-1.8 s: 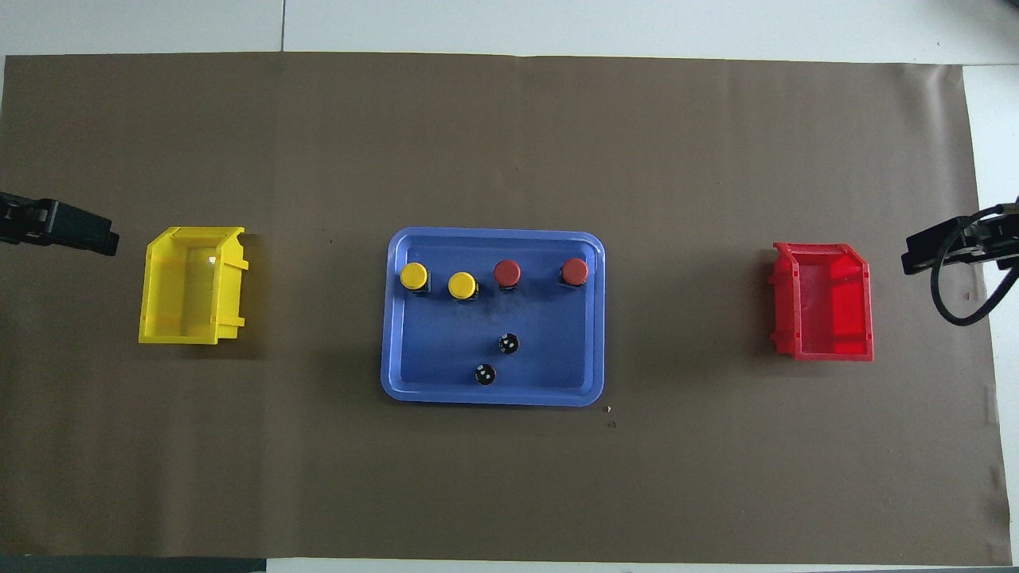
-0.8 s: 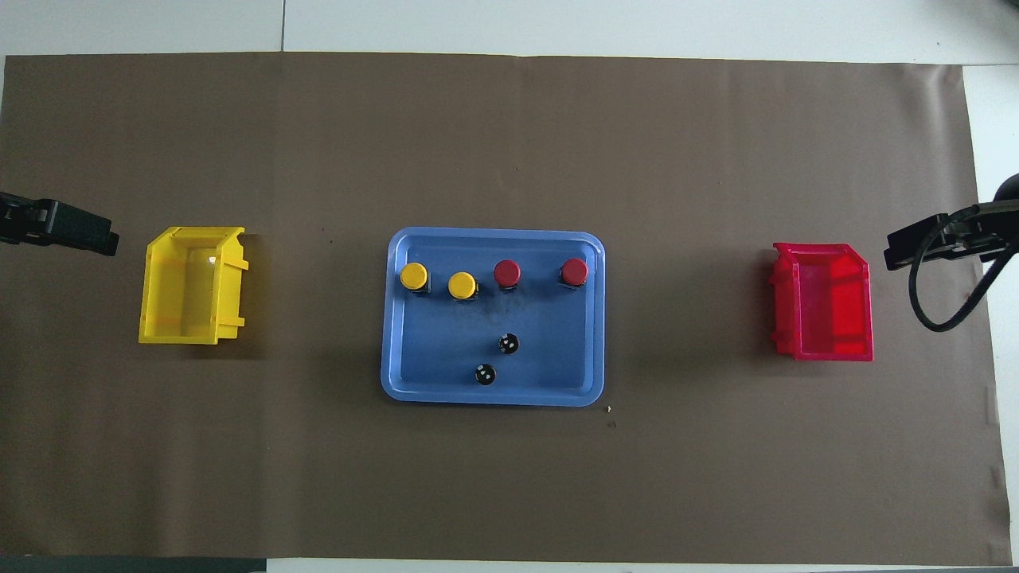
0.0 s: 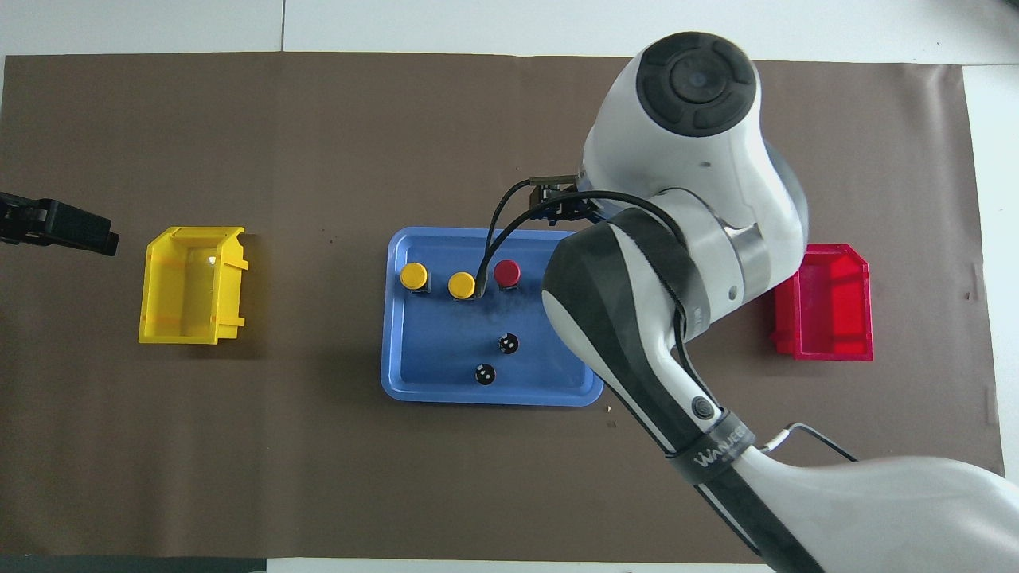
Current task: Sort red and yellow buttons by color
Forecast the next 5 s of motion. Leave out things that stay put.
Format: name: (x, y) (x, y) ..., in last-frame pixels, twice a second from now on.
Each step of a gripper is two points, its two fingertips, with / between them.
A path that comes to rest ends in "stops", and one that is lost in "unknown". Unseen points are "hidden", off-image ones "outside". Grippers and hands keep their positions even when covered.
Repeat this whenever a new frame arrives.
red button: hidden (573, 272) hidden hidden hidden hidden hidden hidden (828, 328) stops
yellow button: (414, 277) (414, 277) (414, 277) (414, 277) (414, 277) (416, 278) (413, 276) (367, 264) (184, 257) (175, 291) (188, 311)
robot's left gripper: (105, 243)/(16, 233) (111, 243)/(22, 233) (109, 242)/(19, 235) (139, 220)/(52, 216) (378, 260)/(334, 262) (431, 270)/(392, 272) (424, 272)/(400, 274) (371, 245)/(342, 247) (166, 243)/(136, 242) (177, 285)/(150, 283) (196, 306)/(170, 305)
robot's right gripper: (630, 216)/(560, 217) (606, 255)/(548, 253) (594, 273)/(547, 273) (592, 267)/(566, 266) (779, 238)/(747, 241) (862, 293)/(835, 298) (858, 317)/(832, 322) (855, 322)/(822, 329) (851, 269)/(797, 278) (570, 274)/(517, 273) (538, 270)/(491, 269)

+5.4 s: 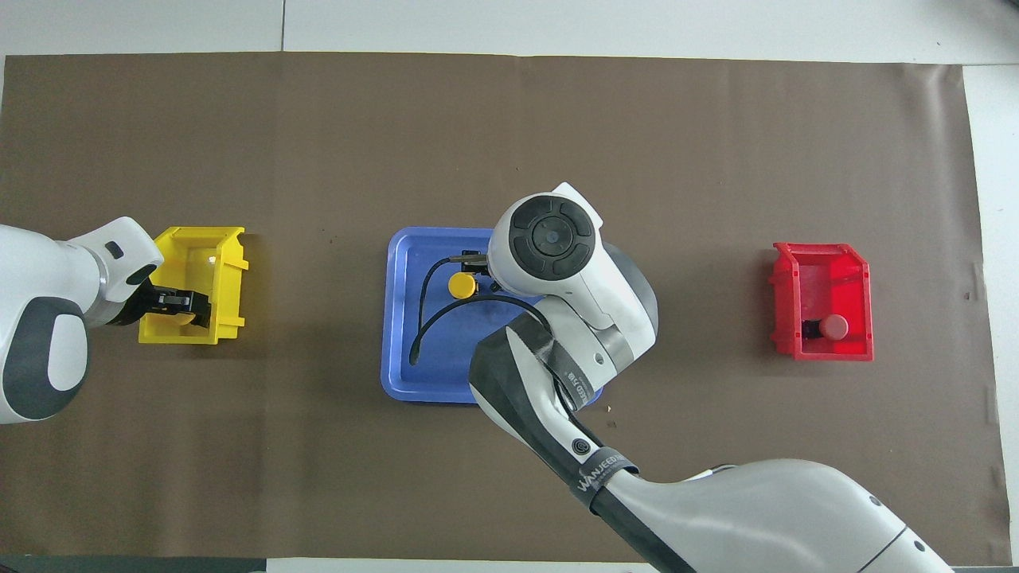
yellow button: (462, 286) (462, 286) (462, 286) (462, 286) (462, 286) hidden hidden (403, 248) (285, 230) (175, 226) (177, 248)
robot's left gripper: (200, 304)/(161, 302) (156, 251)/(85, 245) (97, 224)/(6, 210) (280, 224)/(207, 219) (461, 266)/(402, 264) (487, 283)/(431, 283) (478, 284)/(447, 285) (462, 267)/(436, 268) (261, 210)/(231, 210) (166, 222)/(138, 217) (180, 252)/(153, 246)
robot's right gripper: (535, 268)/(491, 268) (534, 271)/(492, 271) (523, 273)/(498, 273) (732, 213)/(703, 218) (861, 230)/(834, 238) (865, 253)/(839, 261) (838, 265)/(814, 272) (845, 265)/(810, 276) (891, 244)/(840, 261) outside/(942, 223) outside/(952, 232)

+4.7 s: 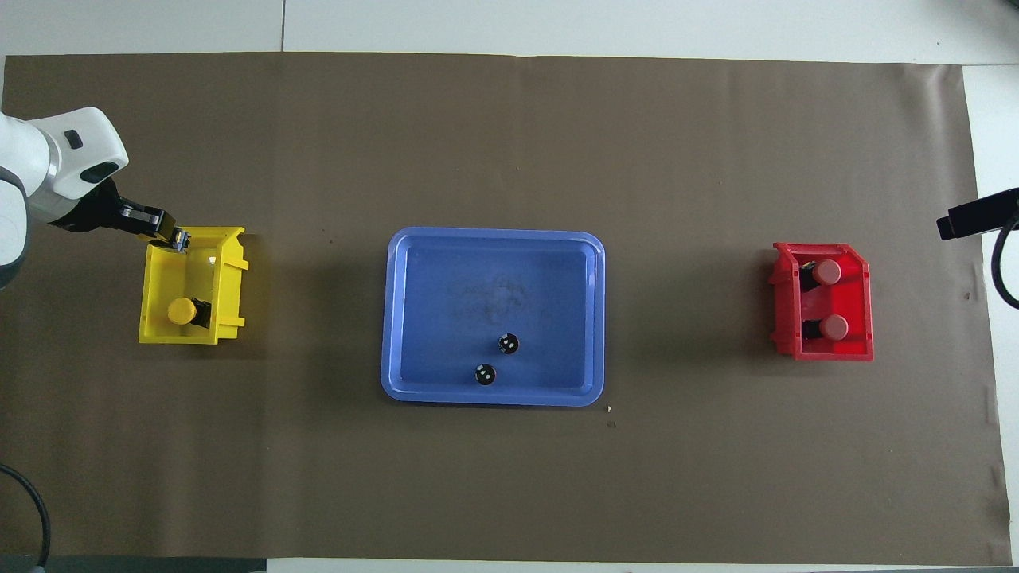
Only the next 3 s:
yellow button: (167, 237) (186, 257) stops
robot's left gripper: (168, 233)/(141, 227) (186, 256)/(160, 251) (201, 260)/(176, 255) (209, 258)/(173, 250) (169, 224)/(107, 211) (94, 208)/(11, 199) (88, 215)/(1, 209)
robot's right gripper: outside/(949, 226) outside/(963, 245) outside/(941, 253) (1017, 247)/(931, 260) stops

